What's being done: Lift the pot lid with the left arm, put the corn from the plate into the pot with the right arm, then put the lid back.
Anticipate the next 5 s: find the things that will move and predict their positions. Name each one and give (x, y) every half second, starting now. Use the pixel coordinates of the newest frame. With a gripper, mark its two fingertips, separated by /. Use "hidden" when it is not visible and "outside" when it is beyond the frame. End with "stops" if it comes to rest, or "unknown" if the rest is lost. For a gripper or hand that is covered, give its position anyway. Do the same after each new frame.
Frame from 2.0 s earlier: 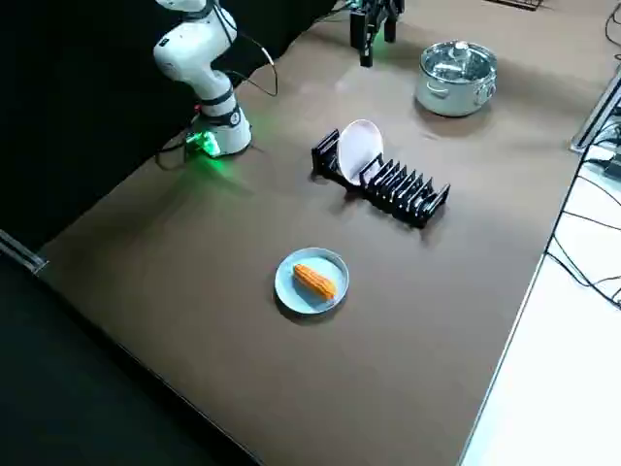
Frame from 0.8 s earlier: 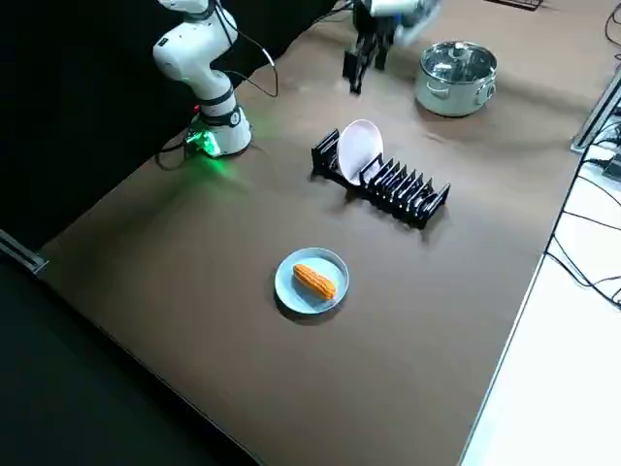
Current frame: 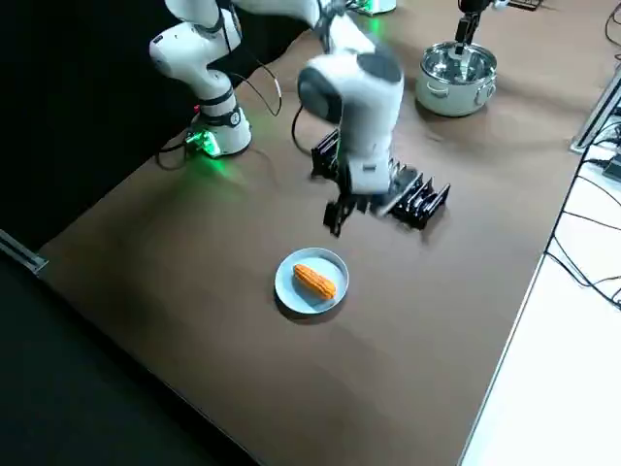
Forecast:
orange corn cob: (314, 282) (314, 282) (314, 282) (342, 229) (379, 158) (417, 86) (436, 50) (446, 44) (448, 60) (450, 71) (450, 74)
glass pot lid: (459, 61) (459, 61) (459, 61) (473, 49) (493, 33) (512, 17) (507, 21) (502, 28) stops
left gripper: (335, 235)/(361, 211) (314, 278)/(339, 254) (302, 293)/(327, 269) (328, 242)/(351, 221) (368, 169)/(387, 151) (408, 97)/(423, 82) (428, 59)/(441, 46) (438, 51)/(449, 40) (440, 67)/(451, 56) (441, 77)/(453, 65) (447, 70)/(462, 56)
right gripper: (458, 53)/(467, 43) (458, 55)/(466, 44) (457, 56)/(465, 45) (471, 43)/(479, 34) (490, 26)/(497, 19) (509, 8)/(516, 3) (506, 14)/(513, 8) (502, 21)/(508, 14) (503, 24)/(509, 18) stops

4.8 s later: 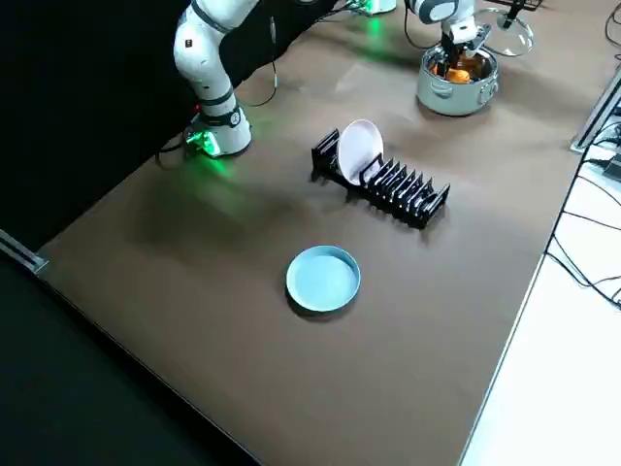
glass pot lid: (502, 32) (503, 32) (500, 21) (490, 25) (477, 41) (463, 57) stops
left gripper: (441, 79)/(455, 66) (455, 58)/(472, 42) (466, 62)/(485, 46) (450, 61)/(469, 44) (418, 52)/(437, 34) (386, 43)/(404, 23) (368, 36)/(388, 12) (363, 34)/(384, 9) (364, 36)/(383, 12) stops
right gripper: (504, 26)/(509, 19) (504, 25)/(510, 19) (500, 15)/(507, 8) (489, 19)/(496, 12) (476, 35)/(482, 26) (462, 50)/(468, 41) (461, 55)/(466, 45) (463, 54)/(468, 45) (461, 54)/(466, 45) (459, 54)/(464, 45) outside

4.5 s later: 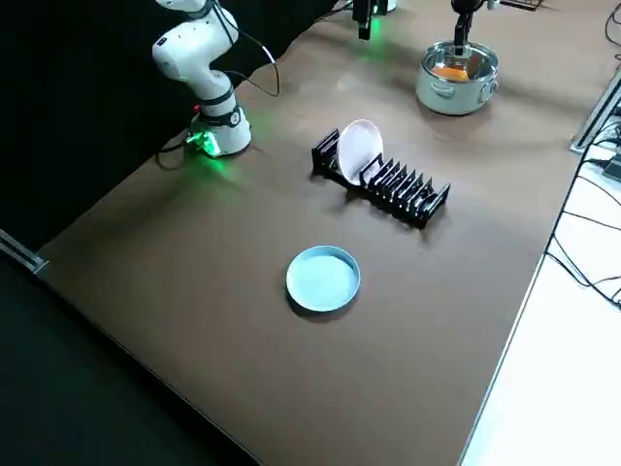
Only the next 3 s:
left gripper: (365, 39)/(382, 15) (364, 40)/(382, 16) (364, 41)/(382, 17) (363, 43)/(382, 19) (363, 49)/(384, 25) (364, 56)/(386, 31) (364, 60)/(387, 36)

